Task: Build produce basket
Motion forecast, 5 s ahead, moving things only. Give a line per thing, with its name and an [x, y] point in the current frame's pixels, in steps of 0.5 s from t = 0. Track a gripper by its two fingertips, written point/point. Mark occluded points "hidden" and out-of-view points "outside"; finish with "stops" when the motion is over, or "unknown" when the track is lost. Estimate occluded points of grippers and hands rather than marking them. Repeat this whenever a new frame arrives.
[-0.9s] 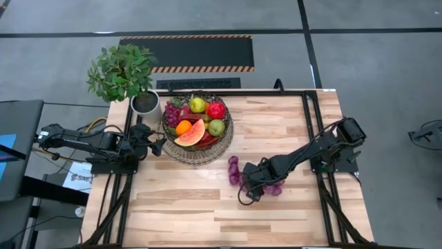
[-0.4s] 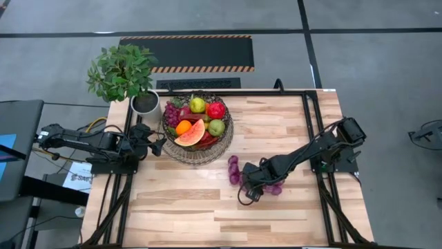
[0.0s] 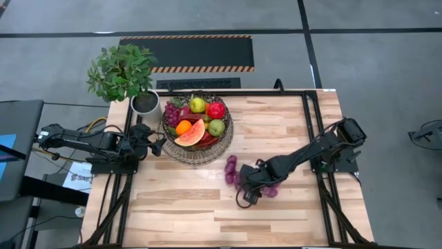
purple onion bunch: [250, 179] [235, 181] [204, 140] [207, 104] [201, 113] [201, 115] [202, 117] stops
robot's left gripper: [155, 132]/[167, 139] [155, 132]/[167, 139] [155, 132]/[167, 139] [155, 132]/[166, 139] [155, 132]/[166, 139] [155, 132]/[166, 139] [155, 131]/[166, 138] [158, 125]/[168, 134] [166, 136]/[166, 151] [172, 148]/[168, 165] [173, 148]/[169, 165]
robot's right gripper: [247, 189]/[250, 182] [236, 192]/[238, 184] [213, 155]/[216, 146] [205, 113]/[210, 107] [193, 119]/[198, 112] [191, 120]/[198, 111] [226, 111]/[231, 97] [281, 117]/[286, 104] [273, 144]/[273, 132] [277, 154]/[275, 142] [272, 152]/[272, 140]

